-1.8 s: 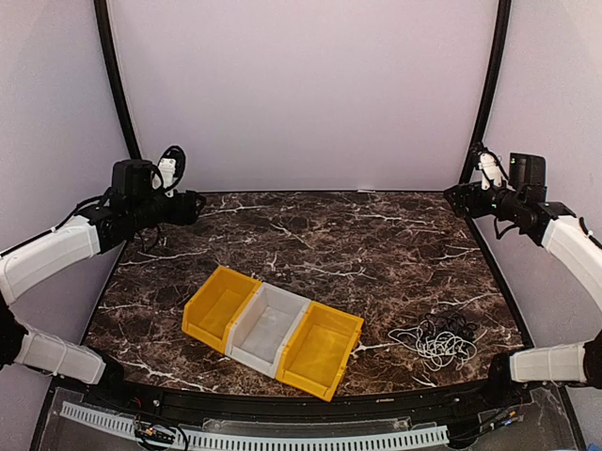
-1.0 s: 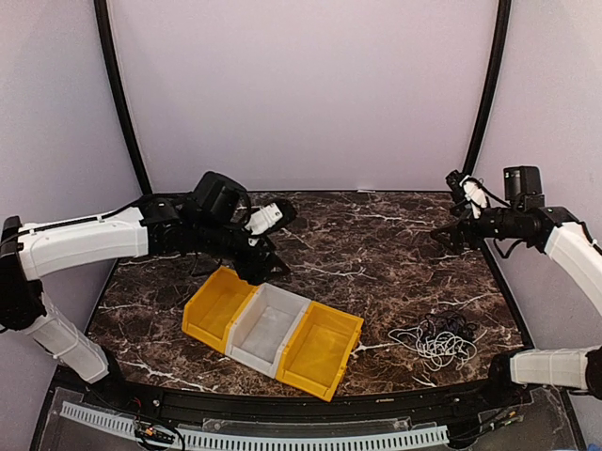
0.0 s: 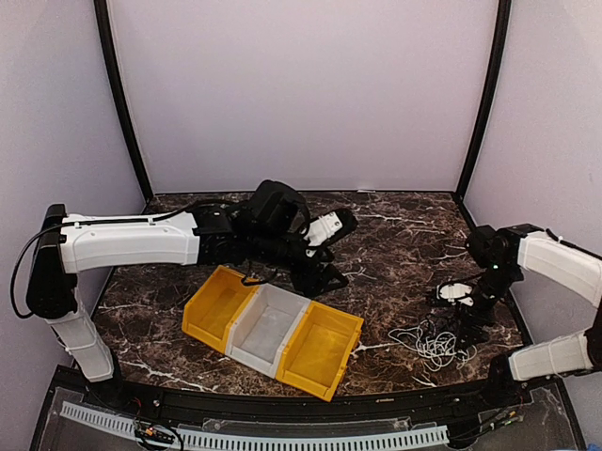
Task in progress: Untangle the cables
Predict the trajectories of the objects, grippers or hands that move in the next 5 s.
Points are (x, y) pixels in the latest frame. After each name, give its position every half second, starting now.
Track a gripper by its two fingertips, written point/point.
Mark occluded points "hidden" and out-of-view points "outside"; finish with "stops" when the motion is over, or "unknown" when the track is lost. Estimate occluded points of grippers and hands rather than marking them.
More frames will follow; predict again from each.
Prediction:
short white cable: (425, 342) (418, 334) (412, 328) (412, 328) (405, 315) (387, 272) (386, 272) (386, 272) (386, 272) (381, 267) (378, 261)
long white cable: (439, 347) (436, 334) (433, 324) (432, 324) (424, 314) (403, 273) stops
medium white cable: (436, 347) (432, 336) (429, 327) (428, 327) (421, 316) (401, 274) stops
black cable bundle: (445, 330) (438, 319) (432, 310) (431, 310) (424, 301) (408, 264) stops
robot's left gripper: (333, 261)/(347, 285) (337, 244)/(354, 268) (347, 238)/(366, 259) (351, 245)/(370, 264) (354, 246)/(374, 263) (355, 254)/(374, 269) (329, 254)/(349, 262) (303, 248)/(327, 251) (301, 246)/(324, 249) (308, 252)/(329, 259) (336, 239)/(352, 254)
robot's right gripper: (458, 347)/(458, 316) (437, 309)/(438, 303) (402, 258)/(405, 246) (437, 308)/(442, 276) (429, 308)/(430, 306) (405, 265)/(411, 251) (393, 256)/(399, 238) (353, 262)/(358, 251) (349, 266)/(353, 260) (352, 252)/(352, 251) (361, 240)/(361, 239)

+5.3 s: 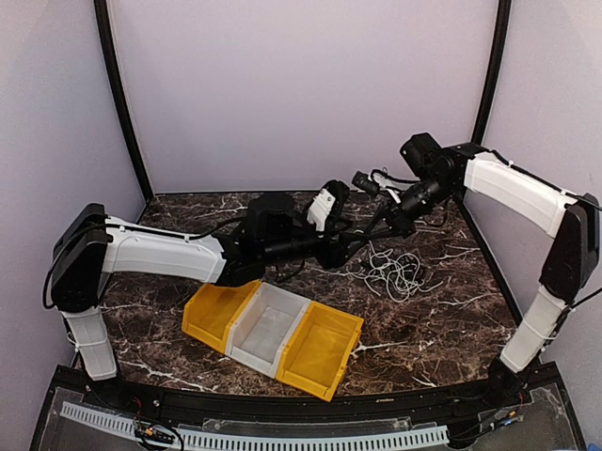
short white cable: (379, 260) (381, 259) (381, 259) (376, 258) (359, 250) (307, 200) (268, 165) (255, 201) (234, 240) (223, 276) (224, 295)
robot's left gripper: (350, 223)/(366, 239) (356, 226)/(367, 241) (365, 237)/(367, 241) (358, 233)/(359, 234) (345, 239)/(345, 240) (283, 181)/(283, 181) (229, 147)/(230, 148) (228, 181)/(229, 181) (208, 222)/(209, 222) (195, 256)/(196, 257) (213, 289)/(213, 289)
robot's right gripper: (364, 238)/(365, 237) (371, 238)/(371, 237) (372, 240)/(372, 239) (384, 276)/(389, 248) (365, 267)/(371, 253) (379, 264)/(382, 259) (383, 267)/(391, 256) (397, 246)/(408, 228) (412, 256)/(425, 238) (409, 255)/(422, 237) (407, 256)/(419, 239)

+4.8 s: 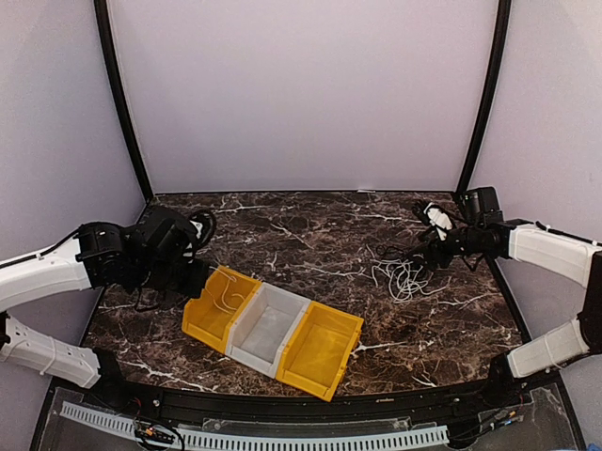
long white cable: (403, 278) (403, 278) (403, 278) (403, 278) (403, 278) (403, 278) (402, 273) (398, 268) (392, 269) (392, 273) (388, 275)
medium white cable: (400, 275) (400, 275) (400, 275) (400, 275) (400, 275) (400, 275) (399, 274) (395, 272) (390, 274) (390, 276) (386, 277)
robot's left gripper: (205, 276)/(206, 277) (221, 302)/(222, 303) (229, 308)/(230, 308) (207, 289)/(231, 293) (247, 247)/(266, 252) (303, 244)/(320, 248) (309, 244)/(326, 248) (348, 248)/(363, 255) (374, 241)/(386, 249) (389, 237)/(396, 243) (384, 248)/(384, 249)
robot's right gripper: (407, 256)/(420, 239) (407, 256)/(419, 239) (407, 256)/(419, 239) (408, 256)/(420, 239) (413, 236)/(420, 223) (400, 262)/(406, 248) (396, 256)/(396, 255) (403, 227)/(403, 226) (401, 234)/(401, 234) (399, 244)/(399, 243) (403, 245)/(407, 228)

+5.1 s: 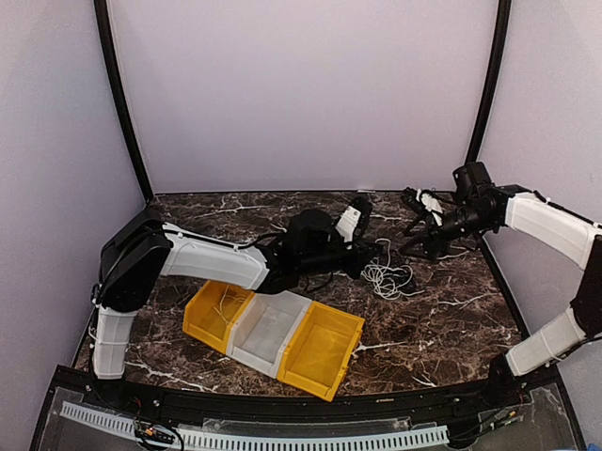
long white cable: (388, 275) (381, 273) (366, 246) (314, 173) (279, 158) (240, 170) (215, 162) (149, 166) (234, 235) (214, 209) (224, 195)
medium white cable: (386, 277) (383, 277) (384, 269) (378, 260) (383, 269) (384, 270) (386, 268) (407, 256) stops
black cable bundle: (399, 272) (401, 273) (404, 272) (406, 271) (406, 271) (407, 271) (411, 269) (434, 261) stops
robot's left gripper: (381, 249)/(382, 249) (361, 251)/(361, 252) (326, 187)/(327, 187) (253, 85)/(254, 85) (210, 66)/(211, 66) (109, 29)/(111, 29) (112, 43)/(114, 43) (116, 48)/(117, 47) (228, 149)/(229, 149) (201, 102)/(202, 102) (198, 71)/(199, 71)
robot's right gripper: (400, 252)/(404, 234) (387, 282)/(390, 274) (393, 277)/(393, 277) (394, 275)/(395, 274) (395, 275)/(396, 274) (395, 275)/(396, 273) (402, 270)/(405, 267) (426, 261)/(432, 256) (425, 237)/(435, 226) (407, 237)/(416, 223) (403, 249)/(411, 236)

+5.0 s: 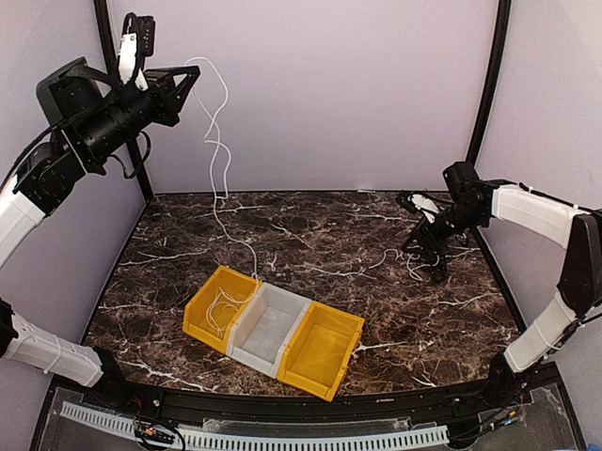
long white cable: (224, 195) (224, 222) (221, 240) (217, 258) (220, 284) (218, 285) (217, 288) (221, 300) (223, 305) stops
robot's left gripper: (197, 71)/(199, 71) (203, 122)/(204, 122) (184, 135)/(185, 135) (180, 184)/(181, 184) (204, 246)/(205, 246) (206, 248)/(207, 249) (203, 248)/(204, 248) (222, 274)/(223, 275) (226, 294)/(227, 294) (231, 302)/(232, 302) (228, 299)/(234, 299)
robot's right gripper: (403, 250)/(411, 237) (402, 256)/(411, 243) (404, 259)/(413, 245) (427, 240)/(441, 229) (423, 255)/(436, 243) (428, 255)/(441, 242) (427, 257)/(439, 244) (426, 257)/(438, 244) stops

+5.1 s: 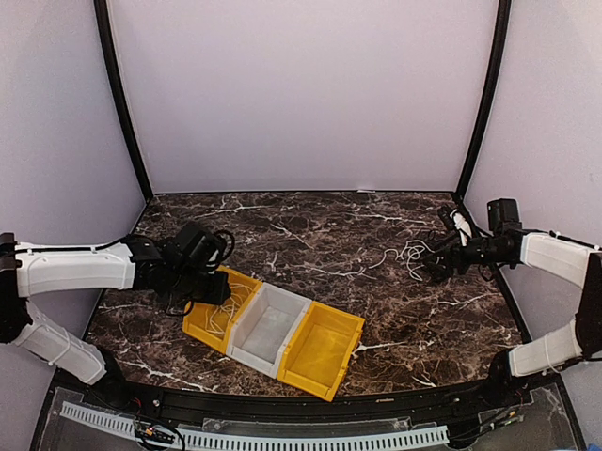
medium white cable: (407, 256) (407, 256) (407, 256) (408, 252) (409, 248) (409, 250) (406, 261) (401, 264) (392, 263) (382, 251) (371, 225)
robot's left gripper: (222, 293)/(230, 294) (208, 272)/(226, 273) (213, 251)/(229, 251) (232, 258)/(247, 259) (246, 261)/(261, 262) (330, 253)/(344, 258) (376, 251)/(393, 261) (387, 250)/(393, 254) (385, 244)/(386, 244) (374, 226)/(375, 227) (333, 125)/(334, 125)
robot's right gripper: (424, 261)/(435, 249) (424, 247)/(435, 236) (427, 232)/(437, 222) (414, 243)/(421, 235) (416, 242)/(417, 242) (419, 219)/(420, 219) (414, 231)/(414, 230) (408, 239)/(408, 238) (397, 257)/(400, 246) (388, 269)/(389, 266) (384, 275)/(385, 274)

